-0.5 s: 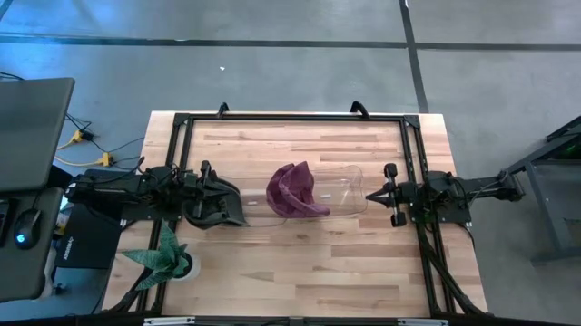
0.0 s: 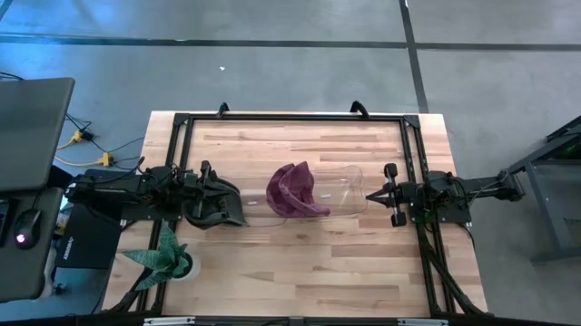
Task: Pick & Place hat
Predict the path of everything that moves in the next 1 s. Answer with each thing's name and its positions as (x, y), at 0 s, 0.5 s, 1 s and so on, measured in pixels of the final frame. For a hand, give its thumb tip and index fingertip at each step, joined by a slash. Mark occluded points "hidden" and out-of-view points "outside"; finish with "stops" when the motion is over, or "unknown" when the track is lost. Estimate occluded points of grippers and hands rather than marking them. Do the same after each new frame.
human hand: outside (8, 235)/(25, 240) (18, 218)/(36, 217)

